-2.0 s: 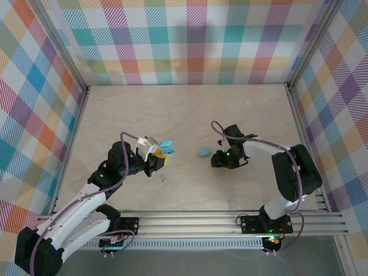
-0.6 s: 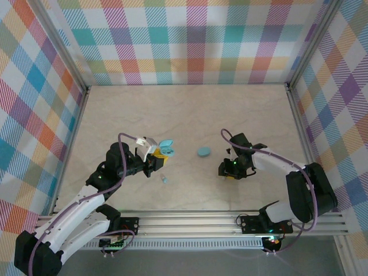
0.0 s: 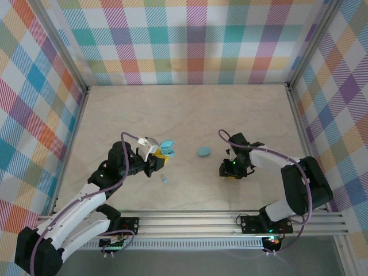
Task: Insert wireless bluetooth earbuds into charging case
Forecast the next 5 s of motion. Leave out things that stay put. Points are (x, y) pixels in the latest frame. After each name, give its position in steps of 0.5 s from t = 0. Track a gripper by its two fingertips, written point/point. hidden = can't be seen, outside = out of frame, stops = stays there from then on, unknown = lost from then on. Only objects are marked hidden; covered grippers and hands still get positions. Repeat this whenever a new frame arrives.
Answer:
light blue earbud charging case: (167, 149) (170, 149) (172, 148) (174, 149) (175, 149) (175, 149) (175, 148) (175, 148) (175, 149) (175, 149) (172, 148)
robot's left gripper: (164, 154)/(167, 157) (165, 154)/(167, 157) (166, 154)/(169, 157) (171, 152)/(173, 156) stops
robot's right gripper: (223, 175)/(229, 176) (225, 175)/(229, 176) (223, 166)/(226, 166) (218, 143)/(220, 143) (194, 139)/(196, 138) (186, 143)/(188, 142) (183, 145)/(185, 144) (181, 145)/(183, 143) (179, 147)/(183, 143) (177, 148)/(183, 144) (183, 139)/(192, 135)

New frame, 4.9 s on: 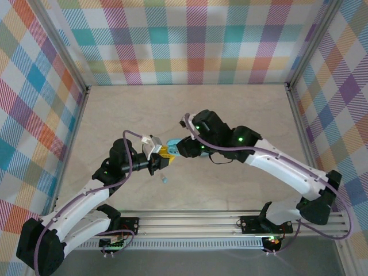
light blue earbud charging case: (174, 148) (162, 147) (149, 147) (142, 148) (141, 147) (140, 147) (139, 146) (140, 146) (142, 147) stops
light blue earbud: (164, 179) hidden hidden hidden hidden hidden hidden hidden hidden (171, 172) (172, 172)
robot's left gripper: (171, 152)/(173, 155) (160, 148)/(163, 151) (147, 152)/(150, 155) (141, 155)/(144, 158) (140, 155)/(143, 158) (139, 154)/(143, 157) (138, 154)/(142, 156) (139, 154)/(142, 156) (141, 154)/(145, 157) stops
robot's right gripper: (181, 142)/(189, 137) (194, 157)/(202, 157) (172, 180)/(177, 179) (163, 181)/(171, 178) (167, 182)/(175, 179) (164, 180)/(172, 177) (162, 179)/(170, 176) (162, 179)/(171, 176) (171, 172)/(179, 169) (176, 168)/(184, 164) (175, 170)/(181, 168)

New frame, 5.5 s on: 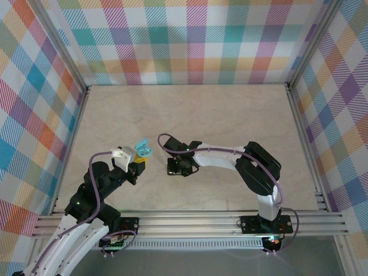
light blue earbud charging case: (143, 148) (143, 149) (142, 150) (142, 150) (141, 151) (142, 152) (145, 152) (152, 149) (161, 146) (164, 145) (164, 144)
light blue earbud: (147, 151) (147, 151) (146, 151) (146, 152) (145, 153) (146, 153) (149, 154) (156, 152) (165, 149) hidden hidden
robot's left gripper: (141, 155)/(145, 158) (141, 155)/(144, 158) (140, 156)/(144, 159) (139, 158)/(143, 160) (139, 158)/(143, 160) (139, 158)/(143, 161) (141, 158)/(145, 161) (150, 156)/(154, 159) (159, 152)/(162, 155) (163, 149)/(166, 153) (162, 148)/(165, 151)
robot's right gripper: (171, 170)/(177, 170) (167, 169)/(173, 169) (166, 169)/(172, 169) (165, 169)/(171, 168) (165, 170)/(171, 168) (167, 168)/(171, 167) (184, 155)/(187, 155) (189, 142)/(193, 143) (188, 138)/(191, 138) (172, 139)/(175, 138) (163, 143)/(166, 141)

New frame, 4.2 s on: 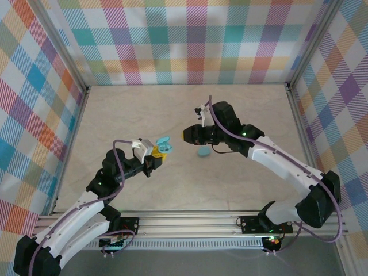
robot's right gripper: (183, 134)/(186, 134) (166, 142)/(169, 140) (163, 143)/(166, 141) (159, 142)/(162, 140) (159, 142)/(162, 139) (159, 140)/(162, 138) (159, 139)/(163, 136) (159, 139)/(164, 136) (161, 139)/(166, 136) (162, 138)/(168, 136) (164, 140)/(170, 138)

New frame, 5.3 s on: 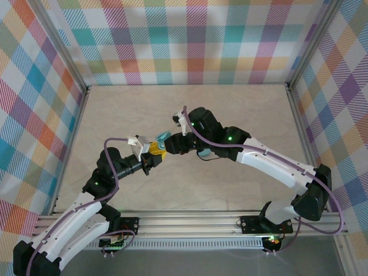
light blue earbud charging case: (164, 141) (166, 143) (168, 146) (168, 145) (167, 143) (166, 141) (166, 140) (166, 140) (174, 149) (178, 155) (179, 155)
robot's left gripper: (162, 147)/(165, 150) (162, 147)/(165, 151) (165, 150)/(167, 154) (165, 148)/(167, 152) (163, 144)/(165, 148) (163, 142)/(166, 145) (165, 141)/(168, 145) (160, 138)/(170, 149) (149, 135)/(166, 149) (140, 141)/(159, 151) (135, 142)/(154, 151)
robot's right gripper: (165, 142)/(171, 139) (170, 131)/(177, 128) (171, 124)/(177, 123) (173, 136)/(179, 135) (178, 134)/(185, 135) (170, 133)/(175, 136) (166, 134)/(168, 137) (163, 133)/(166, 136) (176, 131)/(179, 133) (174, 160)/(178, 160) (176, 154)/(184, 154)

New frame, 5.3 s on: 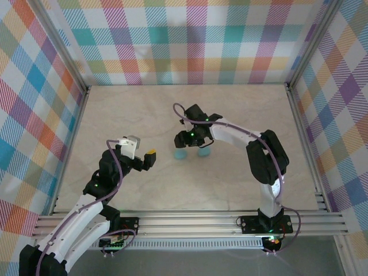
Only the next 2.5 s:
robot's left gripper: (133, 142)/(153, 150) (122, 142)/(143, 145) (114, 140)/(134, 141) (117, 139)/(137, 140) (124, 138)/(143, 140) (123, 137)/(142, 138)
robot's right gripper: (179, 143)/(189, 142) (209, 124)/(229, 120) (245, 139)/(266, 139) (251, 135)/(271, 137) (248, 133)/(268, 134) (249, 131)/(269, 133)

